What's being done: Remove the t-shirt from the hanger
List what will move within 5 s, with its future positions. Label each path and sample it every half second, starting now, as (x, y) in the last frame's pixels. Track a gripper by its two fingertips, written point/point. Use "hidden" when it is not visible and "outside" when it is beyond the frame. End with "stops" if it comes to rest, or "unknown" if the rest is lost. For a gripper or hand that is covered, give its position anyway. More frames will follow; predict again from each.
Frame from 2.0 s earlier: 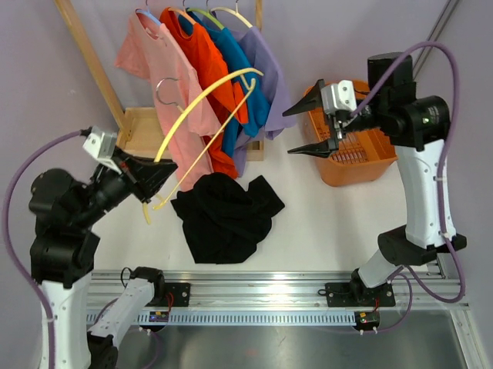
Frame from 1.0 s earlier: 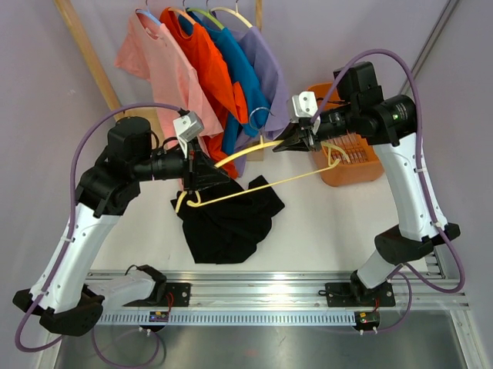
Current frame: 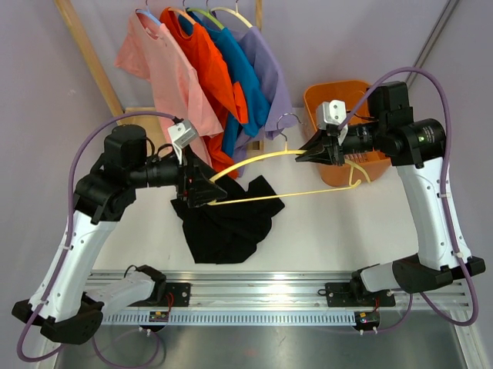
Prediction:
yellow hanger: (283, 171) (280, 172) (266, 170) (188, 131) (91, 82) (96, 61) (103, 41) (111, 29) (112, 27) (111, 30) (109, 33)
robot's left gripper: (218, 175)/(227, 193) (228, 185)/(228, 186) (217, 191)/(218, 192) (157, 171)/(159, 173) (84, 135)/(87, 135) (119, 88)/(122, 88) (120, 61)/(122, 60) (120, 56)/(123, 56) (114, 49)/(117, 49) (114, 53)/(116, 52) (121, 56)/(123, 55)
robot's right gripper: (296, 156)/(296, 154) (295, 157)/(295, 155) (290, 156)/(290, 130) (344, 83)/(360, 60) (348, 89)/(362, 75) (346, 93)/(360, 80) (346, 95)/(359, 83) (346, 95)/(360, 83) (346, 96)/(359, 85) stops

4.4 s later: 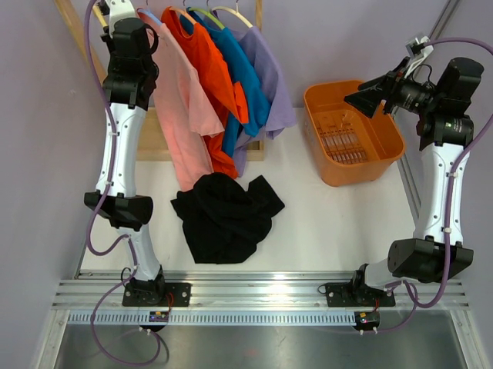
yellow hanger: (111, 29) (109, 33) (108, 36) (106, 40) (108, 41) (110, 42) stops
robot's left gripper: (114, 53)/(116, 52) (121, 56)/(124, 55) (117, 60)/(120, 60) (113, 57)/(115, 57) (118, 52)/(120, 51) (122, 57)/(124, 57) (126, 67)/(149, 60) (120, 52)/(152, 37) (116, 79)/(149, 66) (117, 152)/(145, 137) (149, 173)/(157, 149)
robot's right gripper: (345, 97)/(358, 86) (345, 99)/(358, 88) (345, 100)/(358, 89) (344, 100)/(358, 90) (344, 100)/(357, 90) (344, 101)/(357, 91) (344, 103)/(357, 92) (343, 104)/(356, 93) (335, 108)/(345, 95) (297, 129)/(309, 121) (299, 143)/(311, 134)

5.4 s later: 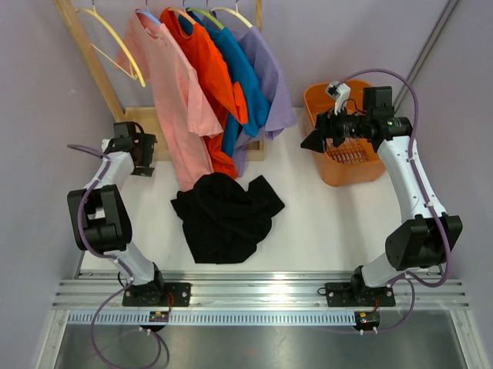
yellow hanger: (113, 43) (113, 43) (115, 45) (116, 48) (105, 54) (107, 57) (113, 56) stops
black t-shirt: (226, 217) (226, 217) (226, 217) (226, 217) (226, 217) (226, 217) (227, 219) (228, 220) (229, 199) (235, 178) (264, 148)
pink t-shirt: (174, 97) (174, 97) (175, 98) (176, 100) (176, 101) (176, 102) (176, 102) (176, 102) (176, 102) (177, 106) (179, 111)
robot's left gripper: (152, 167)/(154, 143) (153, 165)/(153, 144) (156, 160)/(156, 155) (157, 165)/(157, 159) (161, 175)/(162, 156) (151, 166)/(160, 142) (197, 200)/(216, 189) (228, 204)/(228, 204) (255, 159)/(255, 159) (283, 116)/(283, 116) (220, 101)/(239, 120)
robot's right gripper: (302, 145)/(315, 135) (304, 146)/(317, 137) (305, 146)/(319, 137) (306, 145)/(319, 136) (305, 148)/(317, 137) (297, 188)/(294, 165) (290, 197)/(287, 176) (294, 213)/(291, 192) (263, 208)/(257, 180) (236, 181)/(233, 161) (263, 134)/(263, 134)

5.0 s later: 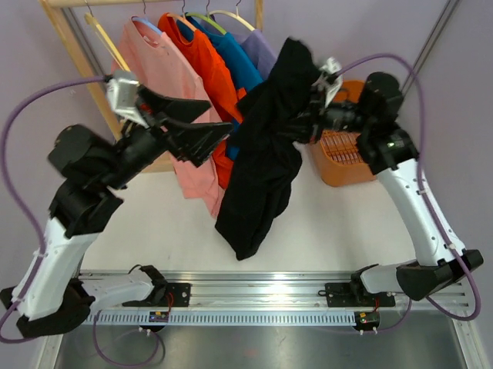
black t-shirt: (267, 146) (355, 77) (368, 84) (343, 137) stops
pink t-shirt: (179, 111) (179, 111) (179, 111) (179, 111) (179, 111) (179, 111) (179, 111) (178, 112) (177, 112) (175, 114) (174, 124)
robot's left gripper: (210, 102)/(230, 122) (170, 148)/(199, 154) (156, 158)/(186, 161) (152, 135)/(186, 136) (155, 81)/(185, 68) (145, 55)/(161, 33) (151, 36)/(160, 19) (154, 30)/(157, 22) (159, 25)/(159, 24) (161, 23)/(161, 23) (159, 32)/(159, 31)
robot's right gripper: (271, 125)/(271, 125) (386, 7)/(386, 7) (374, 45)/(374, 45) (340, 147)/(342, 147) (351, 122)/(372, 117) (349, 125)/(370, 119) (342, 136)/(361, 131) (341, 134)/(360, 128) (341, 136)/(360, 130) stops

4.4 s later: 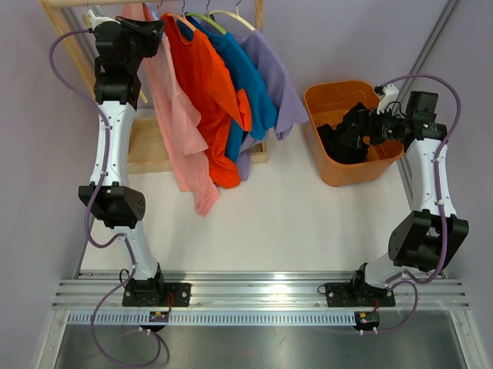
pink t-shirt: (176, 112) (174, 123) (173, 133) (174, 158) (183, 189) (194, 206) (208, 216) (222, 222) (237, 224) (246, 227) (244, 225)
light blue hanger: (155, 31) (157, 45) (160, 59) (171, 89) (194, 147) (217, 186) (239, 198) (256, 205) (260, 209) (261, 208) (263, 201)
robot's left gripper: (161, 22)/(161, 21) (158, 29)/(158, 28) (164, 55)/(164, 55) (174, 98)/(174, 98) (195, 167)/(195, 167) (219, 211)/(219, 211) (244, 214)/(244, 214) (251, 211)/(251, 211) (245, 195)/(250, 201) (231, 193)/(240, 214) (250, 188)/(258, 205)
robot's right gripper: (341, 139)/(359, 132) (341, 139)/(359, 132) (337, 145)/(353, 135) (318, 165)/(324, 146) (302, 173)/(297, 141) (282, 191)/(270, 157) (284, 202)/(271, 168) (278, 212)/(272, 196) (282, 209)/(281, 207) (281, 209)/(281, 207) (277, 204)/(276, 202)

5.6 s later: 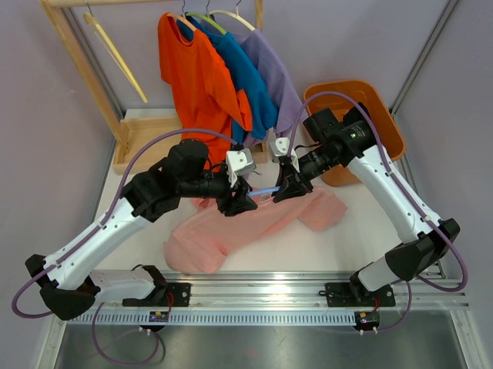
pink t-shirt: (242, 222) (241, 222) (243, 224) (244, 225) (240, 217) (243, 215) (242, 213) (245, 205) (245, 209) (245, 214) (242, 217)
light blue hanger: (261, 197) (261, 197) (261, 199) (257, 197) (250, 180) (250, 175) (249, 174) (248, 174) (251, 173) (258, 171) (263, 173)
robot's left gripper: (253, 192)/(258, 206) (256, 196)/(257, 200) (257, 200)/(258, 202) (250, 208)/(251, 209) (248, 185)/(249, 186) (252, 178)/(254, 178) (247, 181)/(248, 182) (244, 183)/(245, 184) (243, 179)/(245, 180) (252, 172)/(253, 172) (256, 167)/(258, 168)
robot's right gripper: (273, 199)/(272, 197) (273, 199)/(272, 197) (275, 203)/(273, 197) (279, 188)/(280, 169) (280, 180)/(293, 172) (269, 162)/(279, 162) (282, 149)/(282, 149) (306, 136)/(306, 136) (303, 150)/(303, 150) (299, 159)/(299, 159) (308, 186)/(310, 172)

